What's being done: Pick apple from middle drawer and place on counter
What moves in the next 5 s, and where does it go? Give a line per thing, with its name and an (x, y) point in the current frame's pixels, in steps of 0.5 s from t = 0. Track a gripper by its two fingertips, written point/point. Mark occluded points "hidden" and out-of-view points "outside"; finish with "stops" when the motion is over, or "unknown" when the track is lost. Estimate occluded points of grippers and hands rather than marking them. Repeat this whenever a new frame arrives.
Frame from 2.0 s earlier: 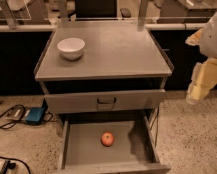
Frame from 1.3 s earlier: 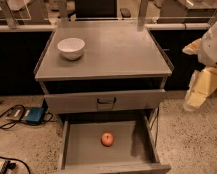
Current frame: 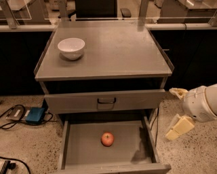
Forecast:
gripper with yellow fingers: (168, 138)/(170, 90) (159, 137)/(166, 91) (155, 140)/(164, 94) (142, 148)/(152, 108) (136, 155)/(144, 118) (131, 152)/(140, 118) (126, 150)/(136, 117) (124, 149)/(134, 116) (119, 145)/(129, 115) (116, 145)/(127, 116) (113, 147)/(125, 119)

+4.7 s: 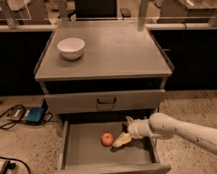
red apple: (107, 139) (107, 139) (107, 139) (107, 139) (107, 139) (107, 139) (107, 139) (107, 139) (107, 139) (108, 139) (110, 135)
gripper with yellow fingers: (115, 145)/(126, 117) (112, 147)/(125, 119) (110, 150)/(123, 122) (107, 151)/(120, 123) (104, 153)/(117, 125) (102, 153)/(114, 127) (103, 149)/(111, 130) (103, 146)/(109, 132) (102, 146)/(109, 132) (103, 146)/(110, 131) (105, 143)/(112, 127)

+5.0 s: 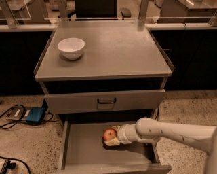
red apple: (110, 135) (112, 129) (116, 122) (121, 113) (126, 105) (129, 94) (129, 92) (127, 74) (124, 54) (121, 43) (121, 45)
gripper with yellow fingers: (105, 143)/(112, 127) (107, 137)/(113, 121) (111, 130)/(116, 113) (116, 123)/(121, 104) (121, 115)/(125, 95) (122, 104)/(127, 84) (122, 102)/(127, 81) (121, 85)/(126, 63) (118, 64)/(124, 43) (116, 52)/(122, 32) (115, 53)/(121, 36)

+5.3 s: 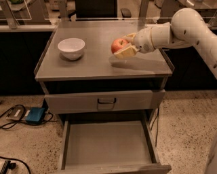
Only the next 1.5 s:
red apple: (120, 47) (120, 51) (122, 53) (122, 54)
gripper with yellow fingers: (114, 54)/(121, 38) (114, 57)/(122, 41) (115, 60)/(123, 45) (116, 61)/(124, 45)

